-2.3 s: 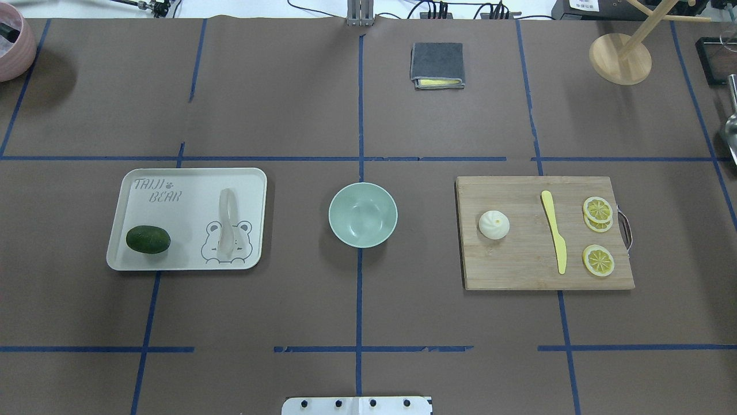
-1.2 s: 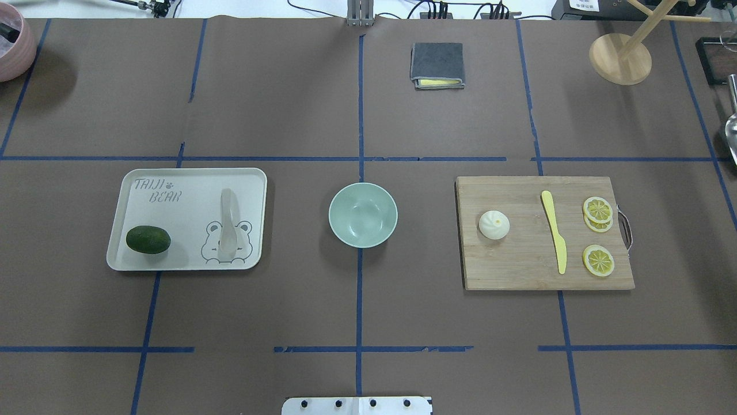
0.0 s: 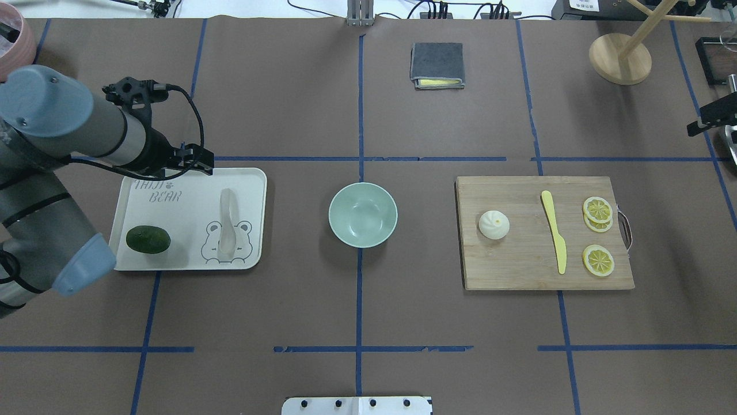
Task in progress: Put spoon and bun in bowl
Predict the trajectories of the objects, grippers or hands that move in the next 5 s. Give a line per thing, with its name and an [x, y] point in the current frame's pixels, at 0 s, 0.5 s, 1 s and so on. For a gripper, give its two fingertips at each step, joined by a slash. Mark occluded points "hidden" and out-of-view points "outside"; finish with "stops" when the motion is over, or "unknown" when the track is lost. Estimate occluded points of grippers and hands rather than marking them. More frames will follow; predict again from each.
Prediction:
white ceramic spoon: [227, 225] [227, 225] [227, 225] [227, 225] [227, 225] [224, 220] [214, 202] [258, 192] [277, 189] [295, 186] [316, 188]
robot's left gripper: [167, 174]/[211, 171] [196, 197]/[238, 194] [203, 205]/[241, 203] [207, 210]/[240, 207] [217, 212]/[237, 211] [223, 212]/[231, 212] [208, 187]/[216, 187] [254, 176]/[262, 174] [284, 171]/[292, 169] [290, 169]/[298, 166] [307, 173]/[315, 170]
robot's right gripper: [691, 132]/[733, 138] [625, 143]/[669, 151] [594, 148]/[637, 157] [584, 147]/[627, 156] [582, 149]/[624, 157] [577, 152]/[620, 160] [541, 164]/[584, 171] [499, 199]/[542, 202] [483, 224]/[525, 224] [482, 224]/[517, 225] [493, 224]/[501, 224]

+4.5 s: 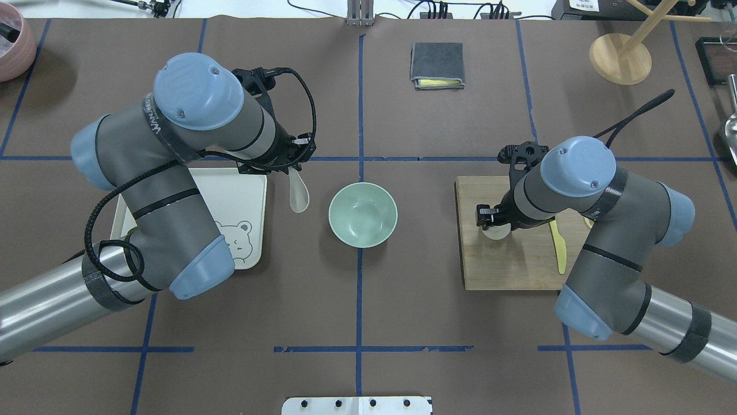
white ceramic spoon: [296, 186] [317, 188] [337, 190] [356, 192] [359, 201] [362, 206] [362, 206] [362, 206] [360, 206] [357, 207] [353, 207]
white steamed bun: [496, 226] [498, 222] [500, 217] [500, 213] [476, 213] [438, 211] [390, 213] [368, 218] [370, 221] stops
robot's left gripper: [290, 169]/[298, 166] [308, 173]/[316, 170] [340, 179]/[347, 175] [348, 177]/[355, 173] [325, 176]/[357, 163] [258, 145]/[305, 137] [186, 113]/[235, 118] [117, 77]/[168, 94] [22, 44]/[77, 71] outside/[16, 60] outside
robot's right gripper: [482, 225]/[516, 225] [494, 224]/[501, 224] [499, 219]/[507, 219] [499, 216]/[505, 216] [486, 213]/[491, 213] [438, 208]/[443, 208] [387, 209]/[392, 209] [362, 209]/[371, 210] [341, 204]/[380, 208] [335, 201]/[380, 206] [353, 184]/[399, 189]

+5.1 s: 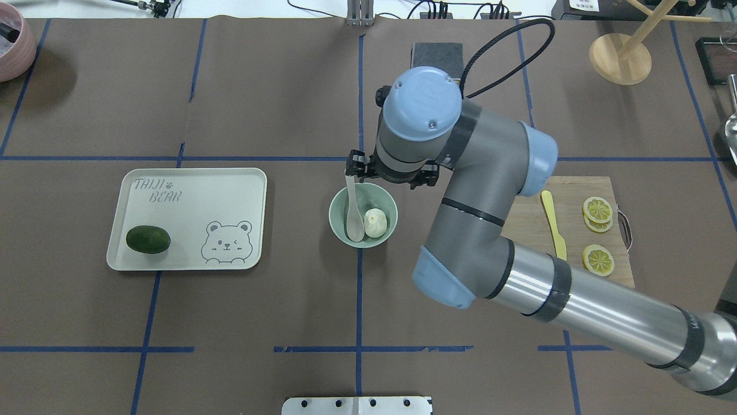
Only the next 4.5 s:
robot's right gripper: [368, 177]/[415, 183] [477, 140]/[526, 139] [621, 122]/[669, 117] outside outside outside stops

